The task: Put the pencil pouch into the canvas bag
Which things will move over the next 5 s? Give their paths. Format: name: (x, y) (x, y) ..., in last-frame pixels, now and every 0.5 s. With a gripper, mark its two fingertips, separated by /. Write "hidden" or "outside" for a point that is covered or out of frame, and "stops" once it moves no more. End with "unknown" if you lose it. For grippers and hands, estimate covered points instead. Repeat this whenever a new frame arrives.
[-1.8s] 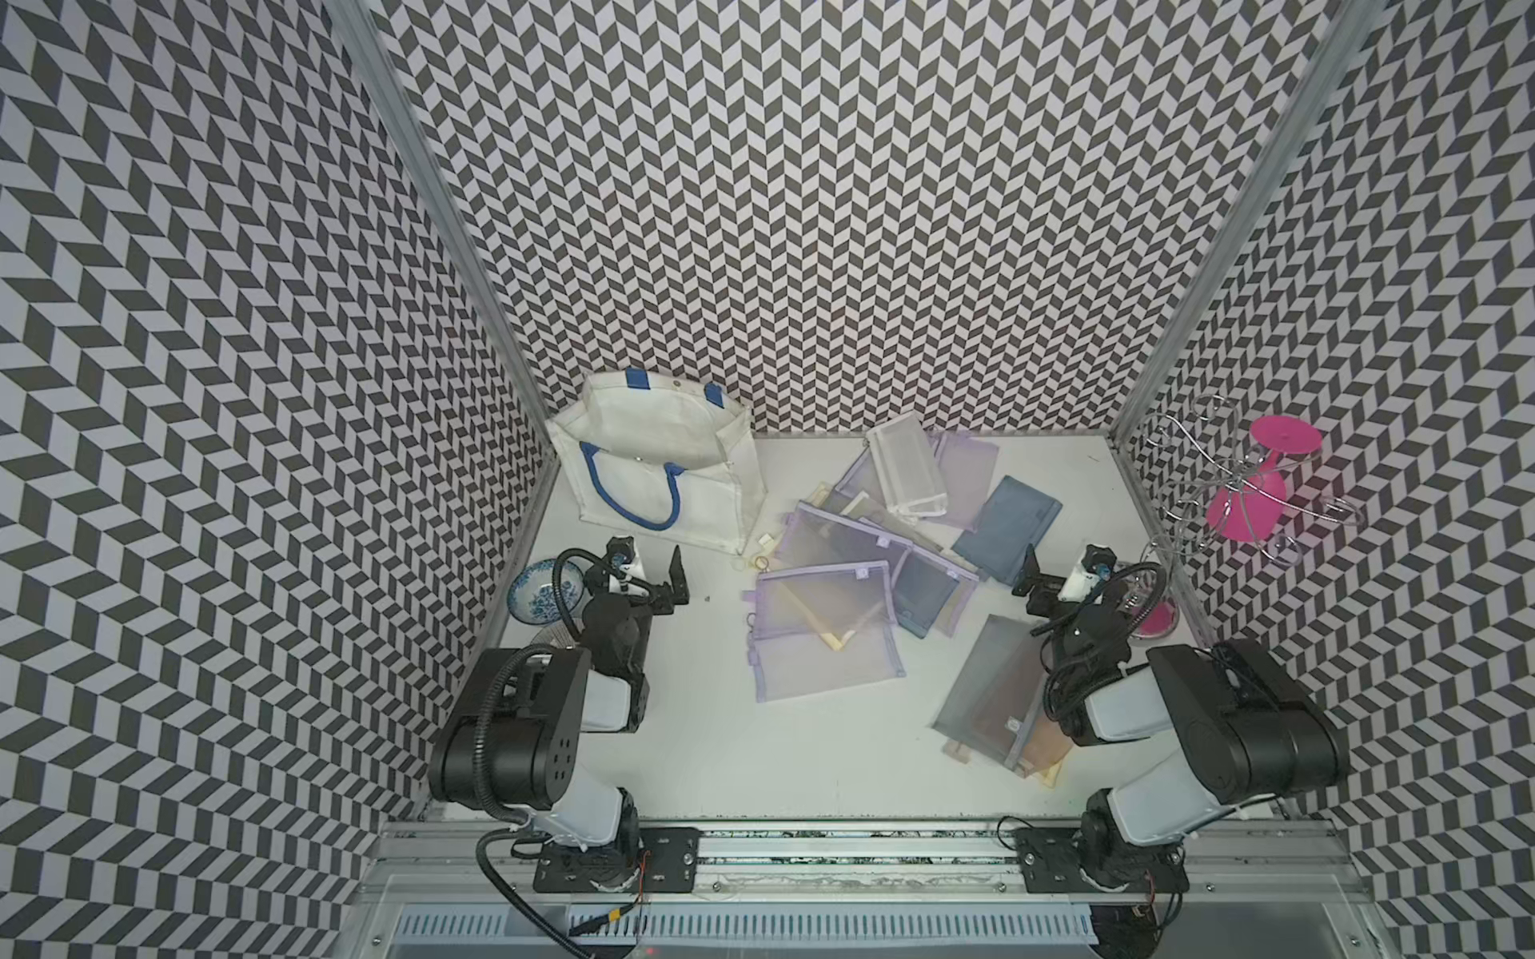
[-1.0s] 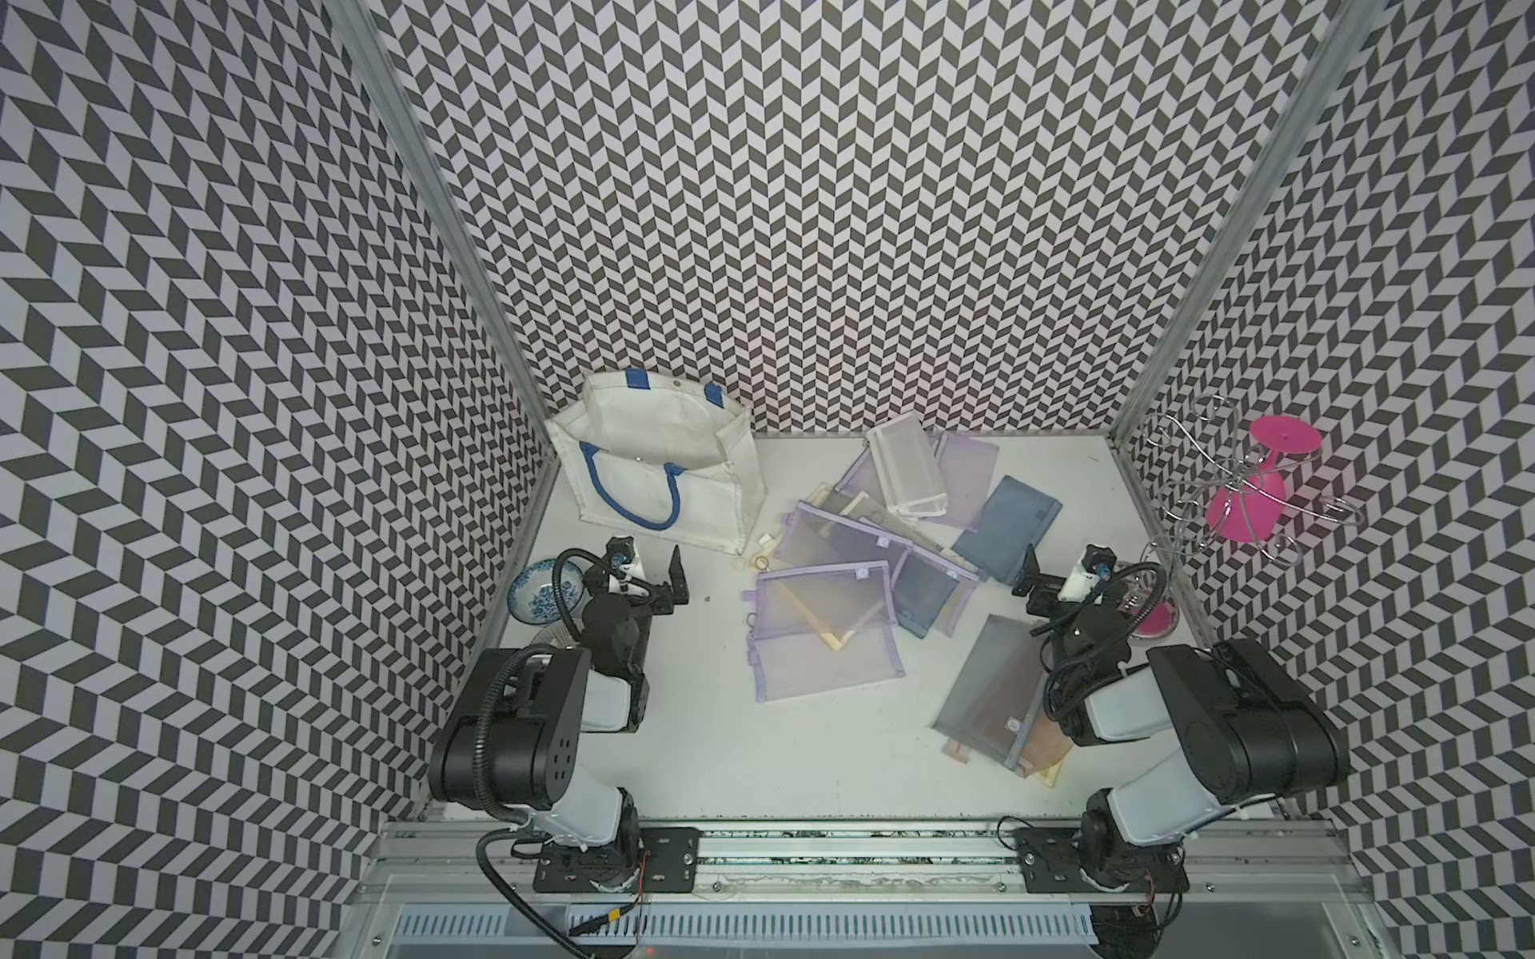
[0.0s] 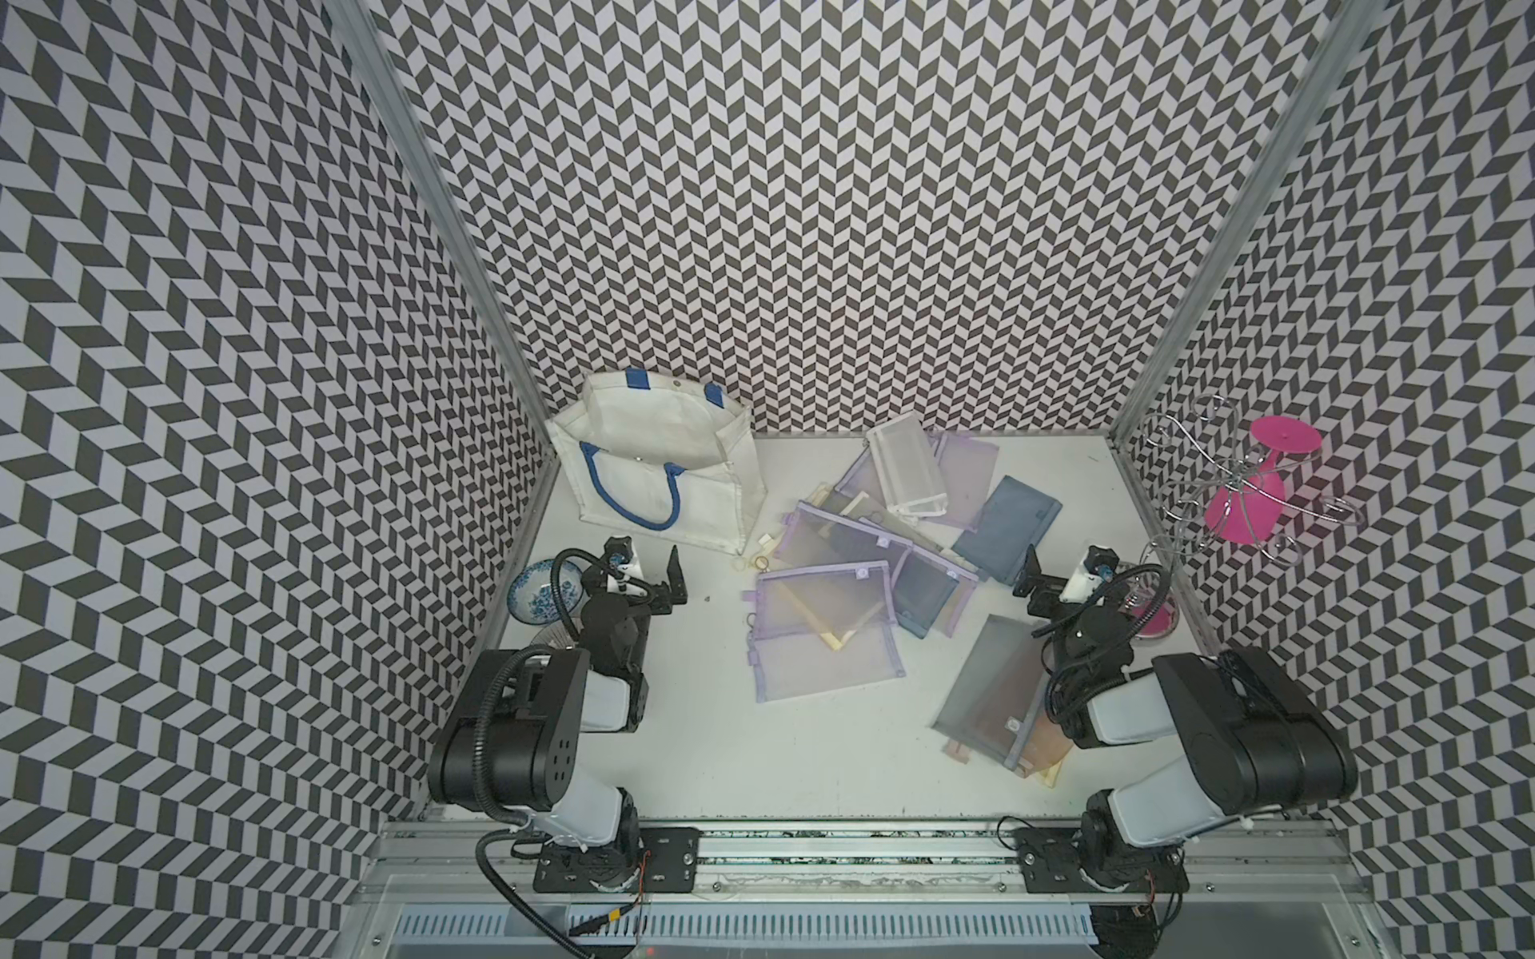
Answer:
purple mesh pouch: (823, 609) (823, 609) (823, 609) (823, 609) (825, 613) (824, 620) (823, 629) (827, 636) (822, 643) (814, 650) (806, 657)
left gripper: (607, 547)/(674, 544) (655, 497)/(714, 494) (699, 409)/(745, 406) (720, 439)/(753, 436) (741, 475)/(771, 472) (765, 512)/(795, 512) (789, 549)/(820, 553) (807, 643)/(837, 655) (801, 651)/(822, 663) (797, 650)/(813, 660) (795, 653)/(806, 661)
right gripper: (1029, 544)/(1098, 554) (999, 512)/(1065, 520) (911, 547)/(955, 540) (890, 566)/(928, 554) (884, 570)/(922, 556) (876, 581)/(912, 566) (868, 594)/(902, 578) (862, 599)/(896, 582) (865, 622)/(895, 606) (853, 643)/(882, 624) (836, 661)/(865, 639)

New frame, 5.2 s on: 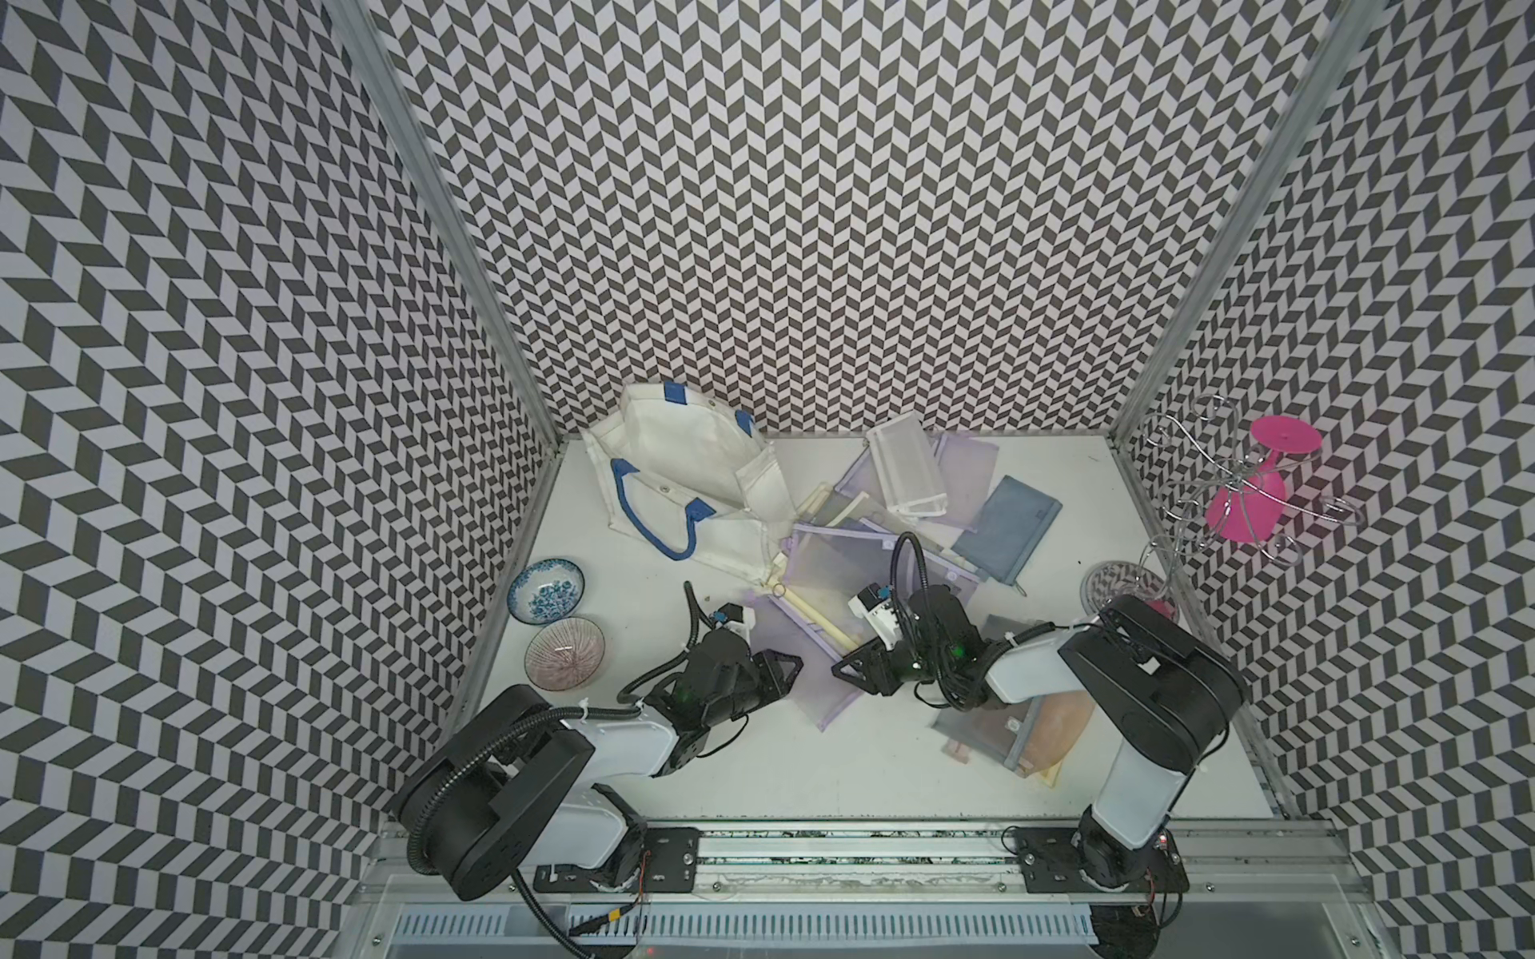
purple mesh pouch: (803, 659) (785, 666) (763, 621) (679, 451) (676, 463) (696, 470) stops
left gripper: (794, 655)/(803, 662) (789, 656)/(796, 663) (770, 611)/(775, 616) (676, 444)/(681, 448) (664, 444)/(669, 451) (703, 451)/(712, 465) (688, 420)/(703, 451) (772, 544)/(801, 547) (818, 643)/(844, 655) (812, 640)/(836, 650) (802, 640)/(820, 652)
right gripper: (830, 669)/(859, 645) (833, 633)/(868, 612) (850, 550)/(891, 540) (866, 566)/(907, 554) (863, 566)/(904, 554) (863, 566)/(904, 554) (863, 566)/(904, 554) (859, 554)/(899, 544) (835, 535)/(863, 518) (857, 580)/(884, 563) (874, 610)/(900, 596)

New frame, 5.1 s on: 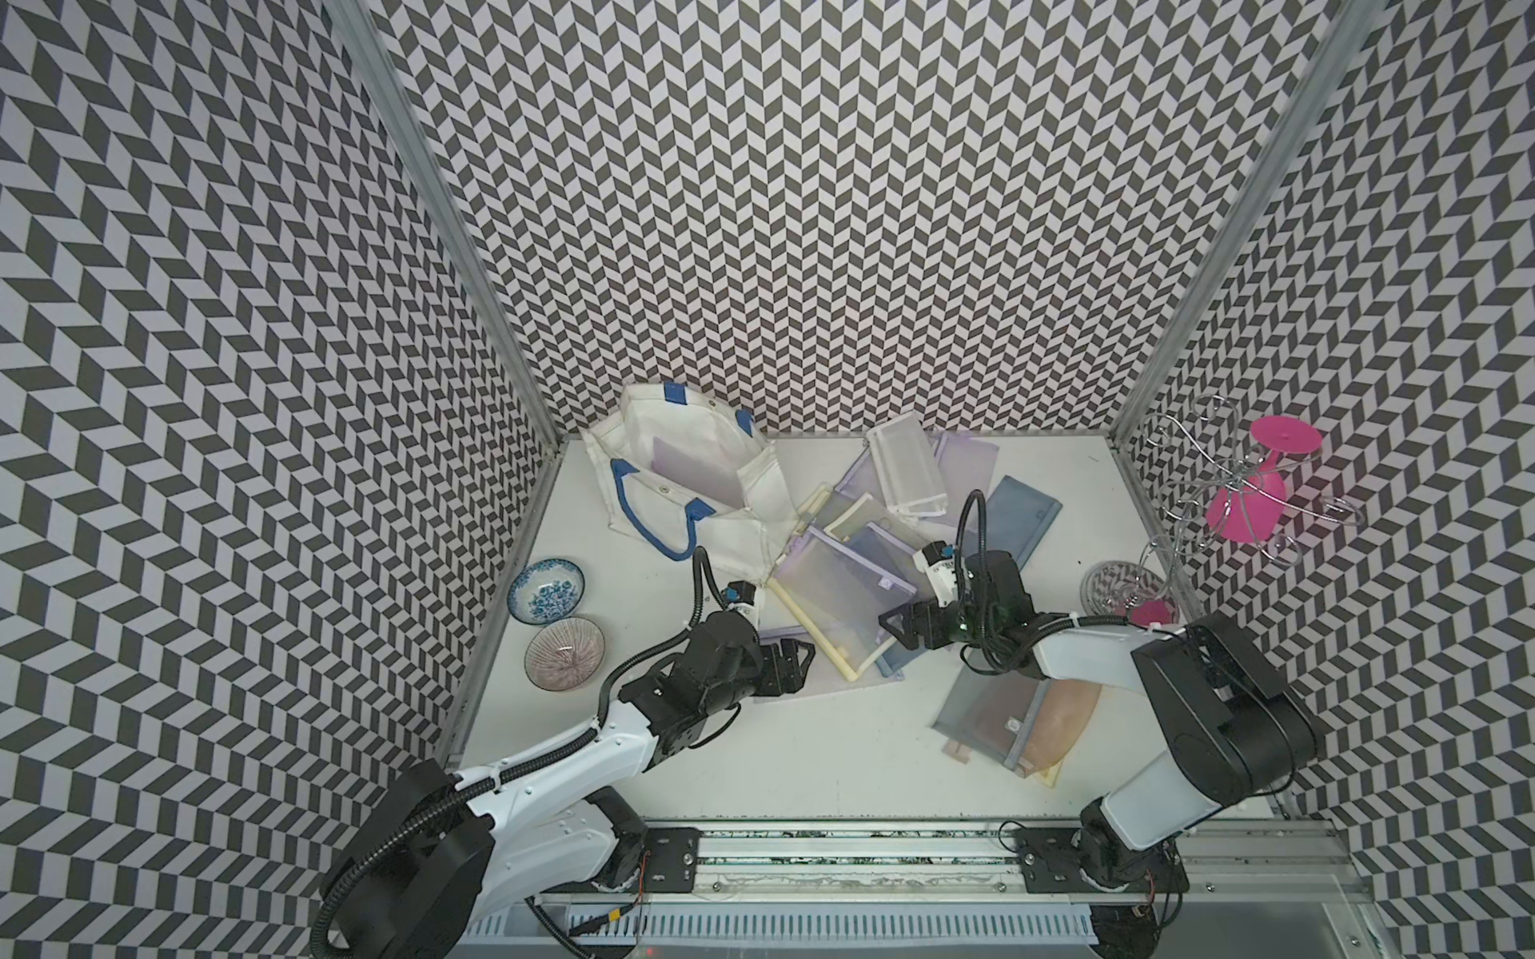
purple mesh pouch: (844, 590) (839, 588) (836, 592) (835, 597) (836, 595) (845, 585) (861, 564) (788, 499) (698, 459) (660, 463) (675, 467)
left gripper: (799, 640)/(815, 652) (800, 630)/(815, 639) (811, 615)/(826, 624) (825, 602)/(839, 611) (831, 593)/(844, 602) (846, 583)/(854, 590) (875, 563)/(880, 567) (794, 493)/(799, 499) (697, 448)/(702, 456) (657, 451)/(663, 459) (670, 451)/(677, 460)
right gripper: (878, 619)/(904, 604) (866, 567)/(895, 553) (848, 552)/(878, 537) (841, 572)/(869, 555) (854, 600)/(881, 584) (864, 612)/(896, 595) (884, 588)/(925, 570) (898, 560)/(937, 533) stops

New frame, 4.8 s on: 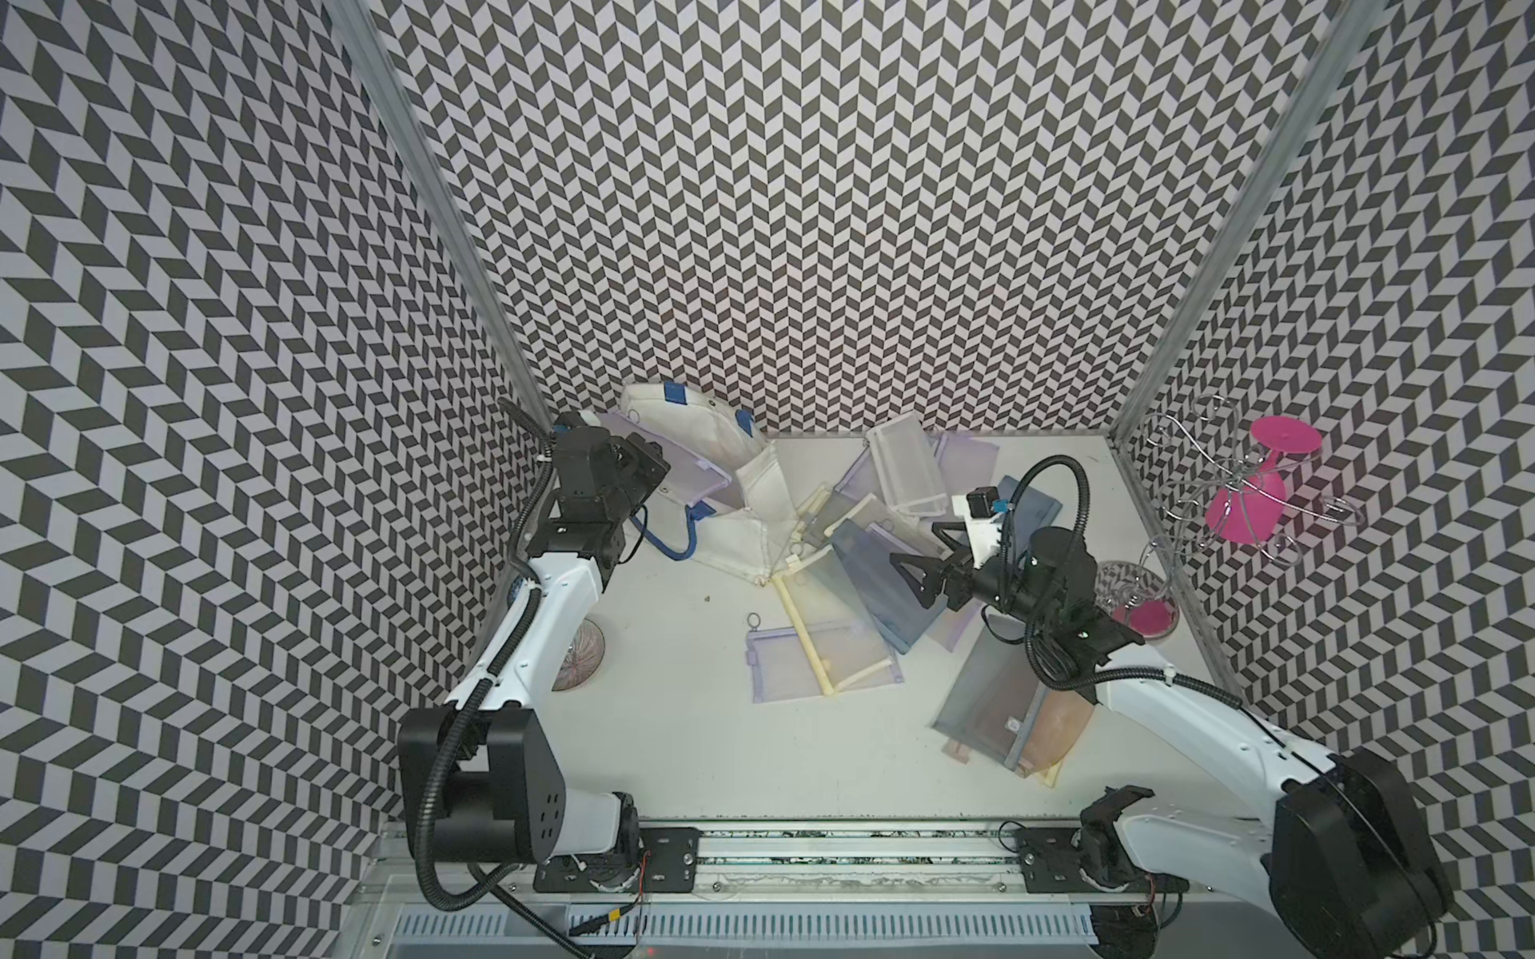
purple mesh pouch: (664, 463) (684, 470) stops
yellow-edged mesh pouch: (835, 621) (835, 621) (835, 621) (835, 621) (835, 620) (839, 615) (844, 607) (854, 587) (849, 580) (843, 589) (756, 533)
left gripper: (662, 453)/(669, 463) (680, 447)/(688, 457) (705, 439)/(718, 453) (747, 499)/(764, 515) (804, 629)/(820, 641) (815, 623)/(831, 635) (825, 616)/(842, 628) (825, 604)/(847, 614) (775, 575)/(808, 585) (821, 599)/(831, 604) (754, 546)/(759, 551)
right gripper: (890, 556)/(931, 525) (889, 557)/(930, 526) (884, 562)/(924, 536) (867, 576)/(906, 554) (839, 598)/(874, 579) (835, 605)/(864, 587) (837, 607)/(861, 592) (851, 590)/(861, 587) (854, 580)/(861, 578) (850, 593)/(857, 588) (856, 598)/(883, 567)

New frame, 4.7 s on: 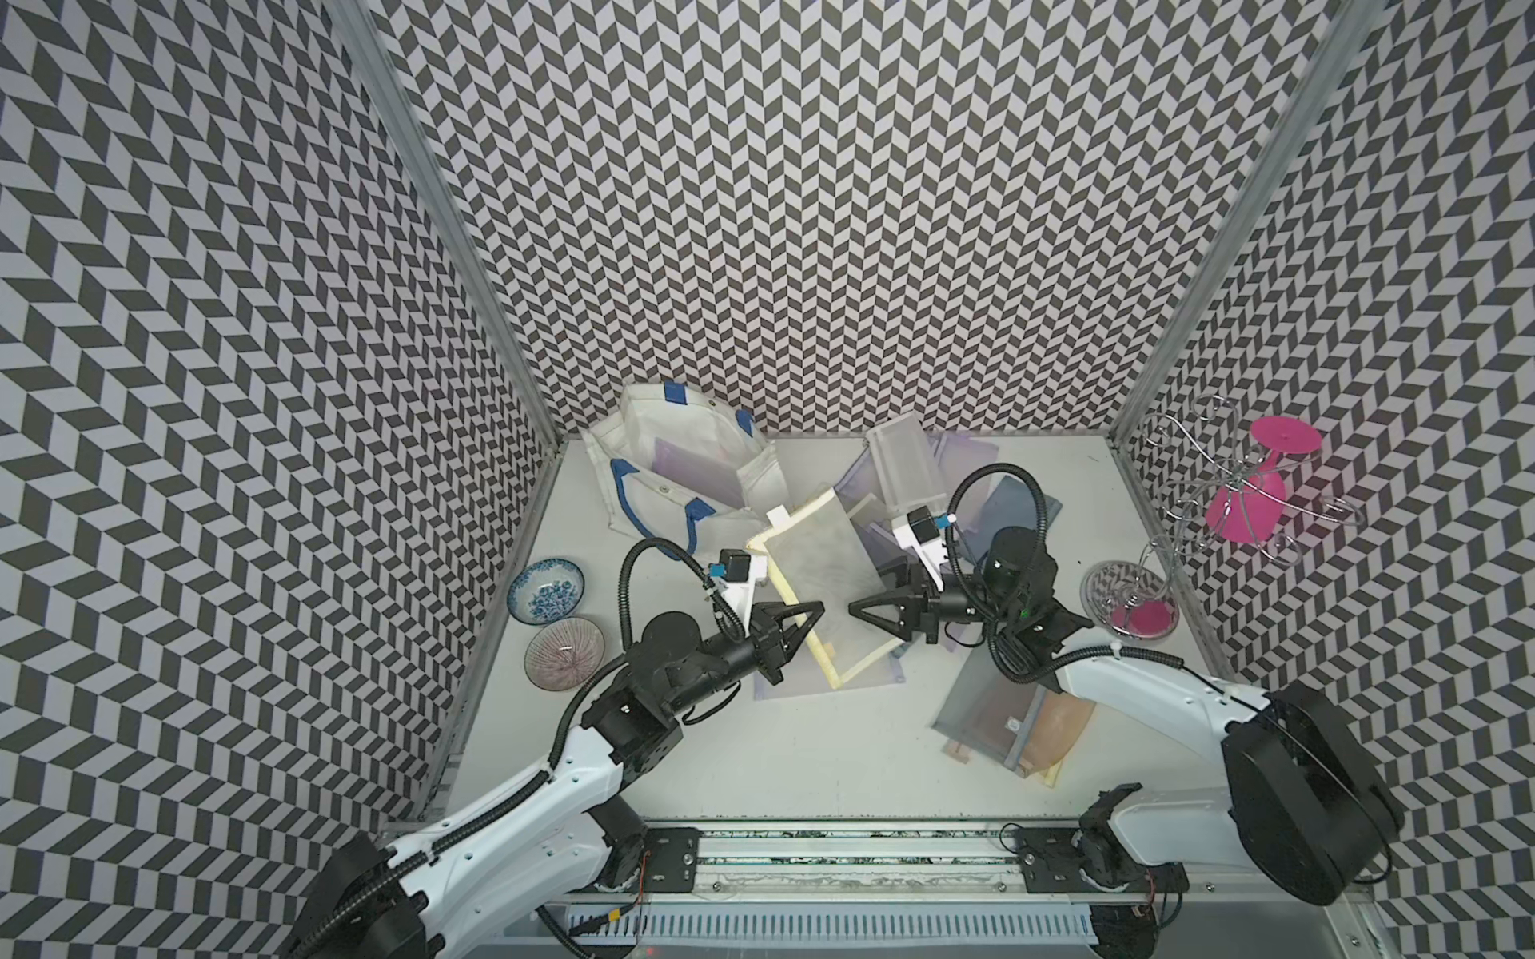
yellow-edged mesh pouch: (830, 590) (707, 495) (646, 441) (679, 445) (684, 463) stops
left gripper: (820, 604)/(825, 609) (709, 507)/(714, 512) (658, 449)/(664, 456) (695, 451)/(704, 464) (700, 451)/(710, 470) (692, 436)/(706, 464) (677, 433)/(691, 460) (682, 428)/(697, 454) (691, 422)/(711, 450) (732, 463)/(757, 482) (809, 559)/(834, 567)
right gripper: (847, 609)/(871, 583) (862, 591)/(892, 557) (873, 578)/(907, 541) (877, 574)/(913, 537) (883, 568)/(919, 532) (885, 569)/(921, 533) (886, 571)/(921, 535) (887, 570)/(922, 535) (887, 568)/(923, 535) (885, 567)/(923, 538) (878, 569)/(917, 550)

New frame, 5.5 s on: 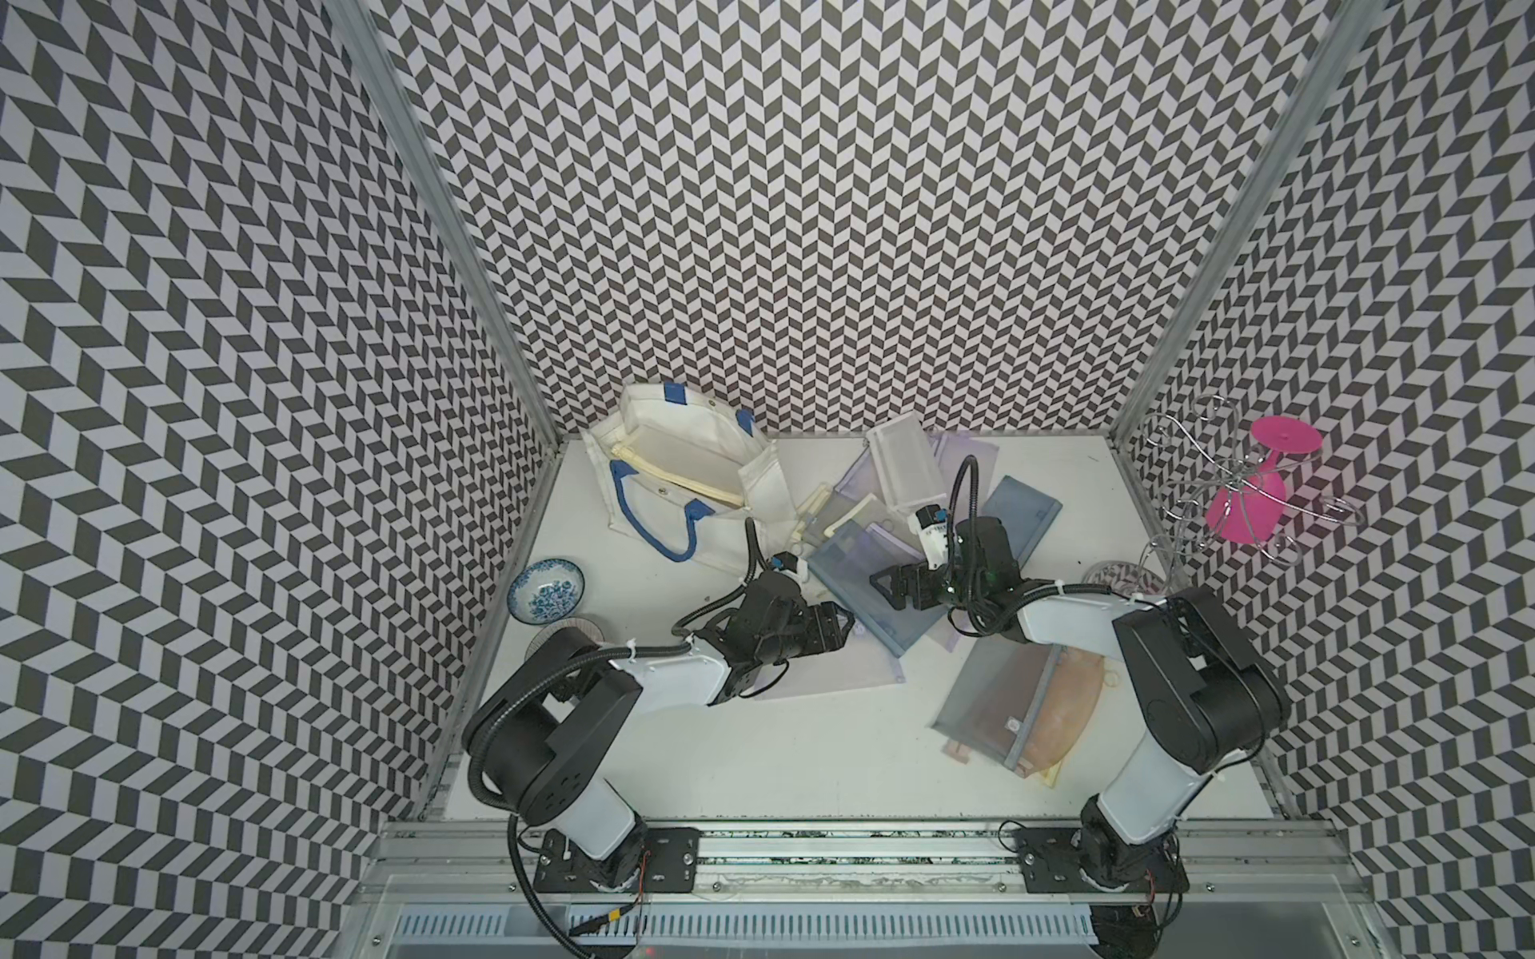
blue mesh pouch: (873, 587) (875, 590) (879, 594) (885, 582) (853, 608) (831, 580) (776, 526) (708, 463) (652, 410) (668, 426) (684, 436)
left gripper: (837, 604)/(856, 619) (847, 583)/(863, 595) (840, 589)/(857, 598) (815, 602)/(846, 607) (814, 603)/(841, 608) (808, 579)/(819, 584) (758, 530)/(765, 536) (692, 471)/(700, 479) (638, 421)/(646, 431) (656, 431)/(665, 443) (681, 441)/(691, 453)
right gripper: (868, 578)/(902, 563) (873, 583)/(902, 568) (887, 593)/(904, 585) (894, 589)/(901, 587) (869, 617)/(878, 609) (859, 609)/(878, 577) (863, 600)/(890, 564) (872, 591)/(907, 559) (880, 582)/(921, 554) stops

